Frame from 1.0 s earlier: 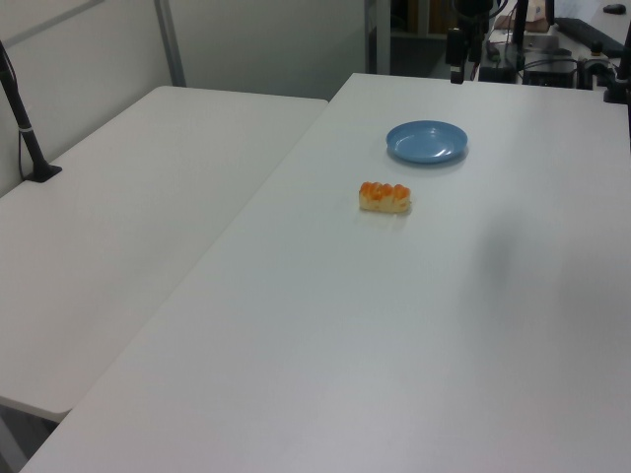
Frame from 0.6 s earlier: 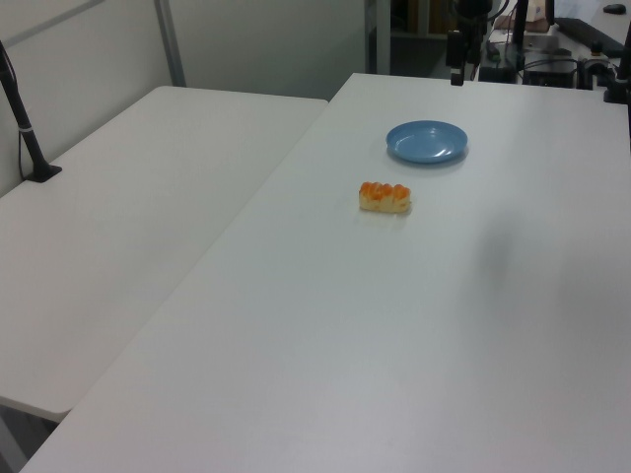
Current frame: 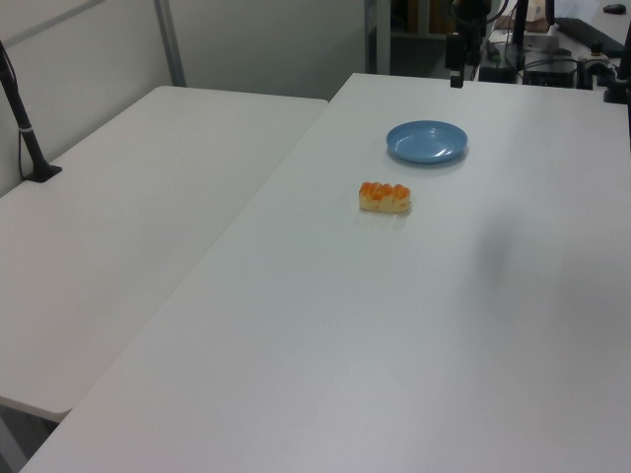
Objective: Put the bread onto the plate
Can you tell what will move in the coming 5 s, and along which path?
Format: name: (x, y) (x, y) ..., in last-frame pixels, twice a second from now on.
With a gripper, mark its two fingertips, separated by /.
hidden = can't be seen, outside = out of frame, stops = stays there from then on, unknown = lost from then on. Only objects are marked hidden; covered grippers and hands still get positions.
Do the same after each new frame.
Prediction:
bread: (385, 197) (385, 197) (385, 197) (385, 197) (385, 197) (384, 198) (381, 195) (393, 163) (417, 122) (423, 126) (417, 141)
gripper: (472, 66)/(457, 87) (466, 74)/(450, 95) (445, 86)/(430, 107) (423, 127)/(411, 149) (405, 168)/(392, 192) (397, 183)/(383, 205) (388, 199)/(382, 208) (387, 171)/(384, 176) (427, 121)/(425, 126) (426, 131)/(424, 139) (423, 130)/(419, 147)

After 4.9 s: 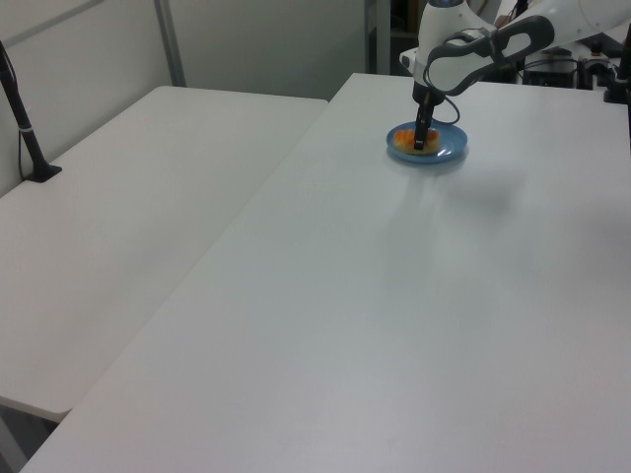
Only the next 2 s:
gripper: (424, 132)/(420, 148) (419, 119)/(413, 141) (413, 97)/(401, 117) (443, 71)/(426, 90) (458, 64)/(441, 83)

